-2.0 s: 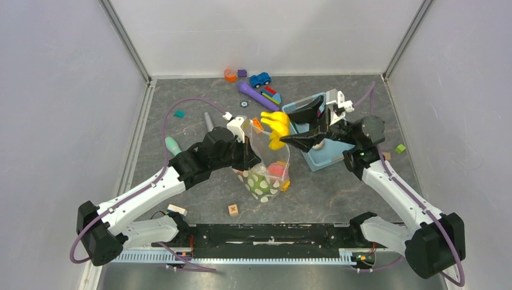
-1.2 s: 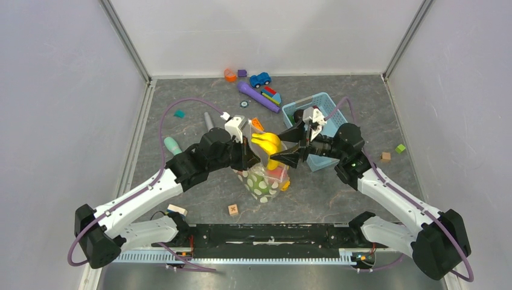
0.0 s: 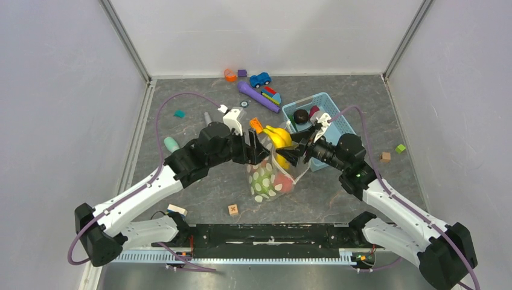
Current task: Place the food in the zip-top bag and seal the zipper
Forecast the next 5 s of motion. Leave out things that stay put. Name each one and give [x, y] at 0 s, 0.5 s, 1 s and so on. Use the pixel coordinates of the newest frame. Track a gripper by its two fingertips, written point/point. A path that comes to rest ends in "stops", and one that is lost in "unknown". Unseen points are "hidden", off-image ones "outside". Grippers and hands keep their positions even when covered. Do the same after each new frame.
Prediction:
yellow banana bunch: [280, 143] [285, 141] [286, 141] [279, 142] [274, 142] [266, 140] [265, 148] [266, 152] [264, 151] stops
clear dotted zip-top bag: [274, 167] [274, 167] [272, 163] [265, 157] [261, 154] [263, 156] [262, 156] stops
pink-red peach: [282, 183] [282, 182] [281, 180] [270, 174] [264, 170] stops
left gripper: [268, 151]/[264, 157] [277, 146]/[274, 152] [273, 140]/[271, 144] [261, 135]/[259, 138] [257, 135]/[254, 138] [256, 138]/[254, 142] [257, 140]/[254, 143] [257, 141]/[255, 144] [257, 142]/[255, 146] stops
right gripper: [290, 136]/[277, 151] [296, 136]/[282, 148] [297, 138]/[283, 149] [290, 138]/[276, 151] [286, 139]/[270, 154] [279, 136]/[263, 153] [278, 137]/[262, 157] [279, 141]/[266, 157] [276, 143]/[269, 151] [278, 142]/[274, 147] [285, 140]/[281, 146]

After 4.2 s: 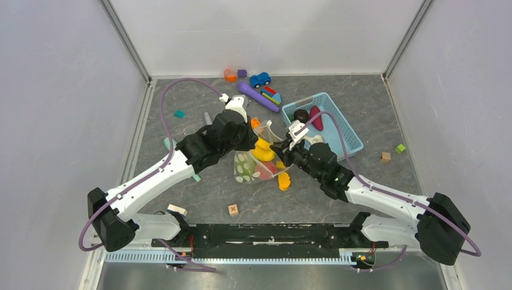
white garlic bulb: [314, 141] [313, 141] [313, 141] [312, 141] [312, 141] [311, 140] [311, 140] [311, 140] [310, 141] [308, 139] [308, 132]
left gripper: [257, 143]/[254, 147] [255, 144]/[253, 147] [254, 145]/[252, 148] [253, 145]/[250, 149] [251, 146]/[249, 149] [250, 147]/[247, 150] [248, 147]/[246, 150] stops
right gripper: [274, 143]/[270, 147] [281, 141]/[278, 146] [288, 138]/[285, 145] [295, 136]/[292, 144] [301, 134]/[299, 143] [308, 131]/[306, 142] [315, 129]/[313, 141] [322, 126]/[321, 140] [319, 128]/[318, 144] [314, 131]/[311, 146] [316, 129]/[313, 140]

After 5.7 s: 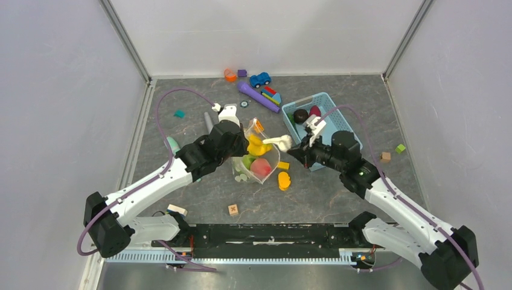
white garlic bulb: [280, 143] [260, 157] hidden hidden hidden [257, 150] stops
right gripper: [292, 147]/[287, 151] [275, 156]/[270, 163] [268, 153]/[266, 161] [262, 149]/[263, 158] [258, 148]/[264, 162] [281, 144]/[293, 153] [306, 138]/[317, 139] [310, 135]/[320, 136] [311, 132]/[319, 134] [315, 125]/[322, 127] [316, 128]/[320, 130]

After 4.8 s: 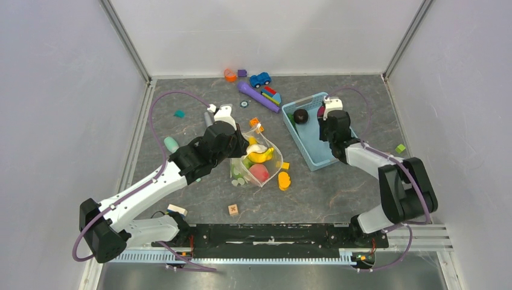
yellow banana bunch: [259, 151] [260, 152] [261, 154] [263, 159] [265, 163] [265, 162] [262, 157] [258, 152] [257, 152] [253, 152] [251, 152]
white garlic bulb: [256, 149] [257, 149] [258, 150] hidden [263, 156] [262, 154] [258, 151] [253, 147] [251, 147] [248, 148] [246, 149]
magenta sweet potato: [322, 115] [306, 129] [288, 147] [272, 162] [269, 156] [268, 146] [261, 139] [255, 135] [252, 135] [247, 136] [242, 139]
left gripper: [248, 144]/[246, 147] [250, 144]/[248, 147] [252, 144]/[251, 148] [258, 147]/[256, 150] [263, 149]/[260, 152] [263, 148]/[261, 151] [257, 145]/[255, 148] [245, 142]/[243, 145] [240, 142]/[238, 146] [237, 142]/[235, 145] [233, 143]/[231, 146]
right gripper: [319, 122]/[325, 123] [310, 140]/[310, 144] [299, 160]/[295, 166] [286, 172]/[282, 178] [279, 164]/[276, 170] [272, 153]/[275, 161] [266, 151]/[278, 161] [276, 149]/[292, 158] [298, 132]/[313, 135] [296, 119]/[309, 121] [295, 121]/[307, 122]

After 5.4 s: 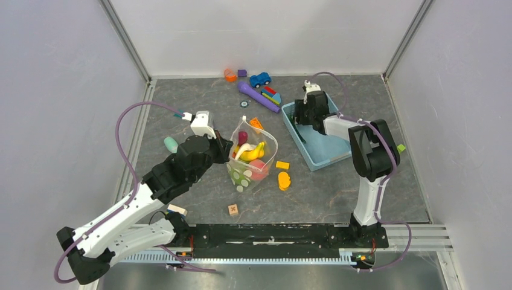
yellow banana bunch: [251, 152] [251, 152] [251, 152] [250, 153] [249, 152] [249, 152] [251, 149] [253, 144] [254, 140] [254, 145] [254, 147]
clear dotted zip-top bag: [251, 155] [251, 155] [250, 155] [249, 155] [248, 155] [247, 155] [250, 154] [253, 152] [260, 148] [259, 150] [258, 152]
pink-red peach: [258, 170] [258, 170] [258, 170] [258, 170] [257, 170] [257, 170] [259, 164] [263, 157] [268, 144] stops
magenta sweet potato: [242, 139] [242, 139] [242, 139] [241, 139] [241, 139] [239, 139] hidden hidden hidden [235, 150] [235, 151]
dark round fruit: [302, 117] [293, 119] [278, 123] [256, 143] [244, 154] [238, 160] hidden hidden hidden hidden hidden
left gripper: [233, 143]/[231, 146] [232, 143]/[231, 147] [232, 144]/[230, 148] [231, 145]/[229, 148] [230, 146]/[228, 149] [230, 146]/[228, 149] [238, 146]/[236, 150] [250, 147]/[247, 151] [265, 153]/[251, 169] [232, 147]/[246, 162] [224, 147]/[238, 159]
right gripper: [296, 121]/[307, 123] [292, 118]/[294, 126] [282, 117]/[274, 132] [261, 136]/[255, 154] [251, 148]/[256, 165] [252, 148]/[264, 167] [255, 140]/[264, 153] [255, 133]/[259, 139] [252, 129]/[255, 133] [251, 132]/[255, 134] [251, 136]/[255, 139]

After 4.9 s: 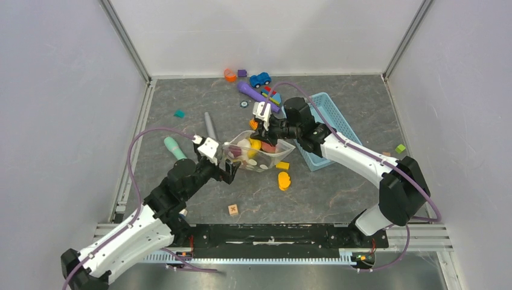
left gripper: [226, 151]/[241, 163] [222, 141]/[233, 150] [232, 145]/[235, 149] [233, 148]/[234, 150] stops
right gripper: [251, 135]/[255, 138] [251, 138]/[255, 141] [252, 139]/[254, 143] [247, 136]/[248, 149] [237, 132]/[242, 157] [222, 132]/[231, 158] [222, 143]/[227, 154] [226, 147]/[229, 151] [226, 147]/[229, 151] [229, 147]/[230, 151] [234, 146]/[235, 150]

